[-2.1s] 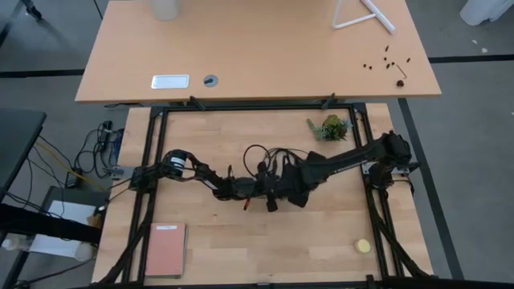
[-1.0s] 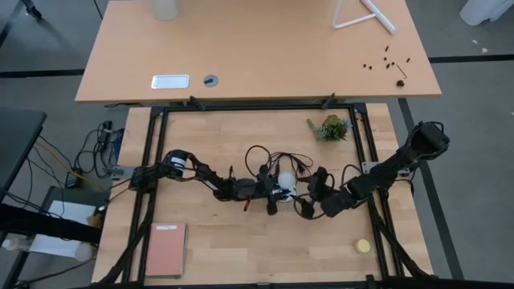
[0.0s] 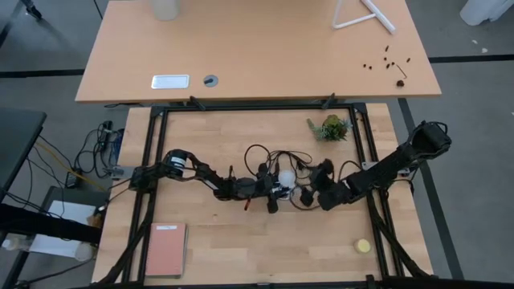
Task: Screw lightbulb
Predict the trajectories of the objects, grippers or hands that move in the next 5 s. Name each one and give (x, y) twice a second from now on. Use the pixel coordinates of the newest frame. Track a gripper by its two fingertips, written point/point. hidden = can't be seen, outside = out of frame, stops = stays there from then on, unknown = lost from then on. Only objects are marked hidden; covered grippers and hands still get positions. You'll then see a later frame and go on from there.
white light bulb: (287, 179) (287, 179) (286, 177) (286, 177) (286, 176) (286, 176) (285, 175) (281, 169) (282, 162) stops
robot's right gripper: (294, 180)/(304, 166) (286, 189)/(292, 173) (294, 178)/(304, 164) (289, 188)/(295, 171) (282, 184)/(289, 168) (290, 178)/(299, 163) (287, 188)/(293, 172) (287, 180)/(296, 164) (291, 180)/(301, 166) (287, 173)/(298, 164) (286, 172)/(297, 160)

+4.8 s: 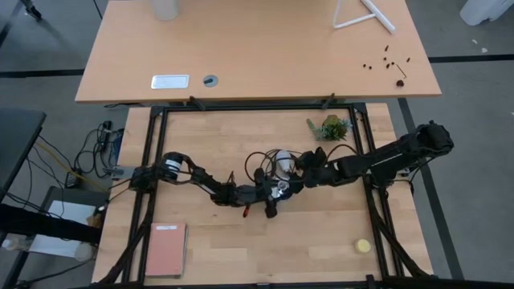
white light bulb: (284, 161) (284, 161) (284, 161) hidden hidden hidden hidden hidden hidden (312, 190) (312, 190)
robot's left gripper: (283, 181)/(288, 194) (277, 179)/(281, 193) (277, 183)/(281, 198) (252, 172)/(257, 185) (244, 165)/(250, 178) (244, 166)/(250, 178) (244, 166)/(250, 179) (245, 170)/(250, 183) (246, 175)/(250, 188) (233, 175)/(237, 189) (224, 190)/(225, 203)
robot's right gripper: (287, 173)/(298, 162) (287, 173)/(298, 163) (287, 173)/(299, 164) (281, 170)/(294, 162) (279, 169)/(293, 161) (283, 166)/(291, 160) (278, 161)/(283, 156) (290, 160)/(294, 153) (310, 178)/(314, 173) (315, 198)/(319, 192) (315, 201)/(319, 195)

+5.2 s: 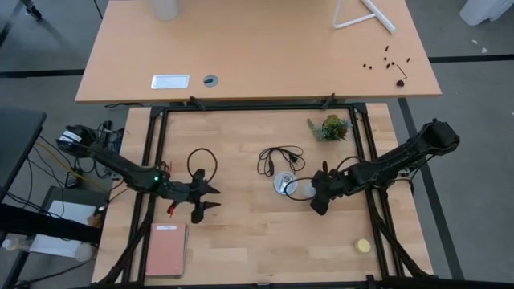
white light bulb: (312, 189) (310, 191) (309, 192) (308, 197) (311, 218) (321, 229) (339, 231) (353, 224) (358, 211) (360, 198) (357, 189)
robot's left gripper: (221, 193)/(221, 204) (210, 205)/(210, 205) (205, 207)/(205, 207) (204, 206)/(204, 206) (204, 206)/(204, 207) (206, 208)/(206, 208) (206, 208)/(206, 208) (207, 208)/(206, 208) (206, 207)/(206, 208) (199, 206)/(199, 206) (196, 202)/(196, 202)
robot's right gripper: (313, 199)/(317, 193) (311, 199)/(316, 190) (310, 200)/(315, 190) (310, 199)/(314, 188) (310, 204)/(312, 192) (303, 208)/(302, 196) (308, 207)/(306, 198) (310, 205)/(308, 198) (310, 205)/(308, 198) (312, 205)/(310, 197) (315, 202)/(314, 194)

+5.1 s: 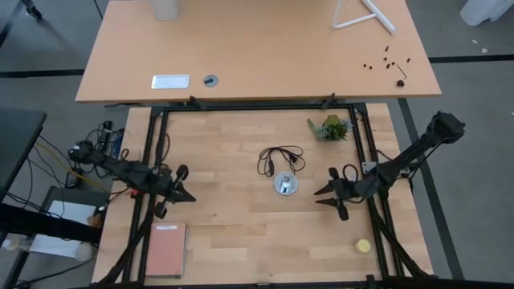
white light bulb: (356, 188) (345, 186) (335, 183) (325, 183) (316, 185) (316, 185) (322, 183) (326, 182) (329, 183) (330, 183) (323, 183)
robot's right gripper: (315, 202)/(314, 194) (318, 199)/(317, 191) (319, 188)/(317, 181) stops

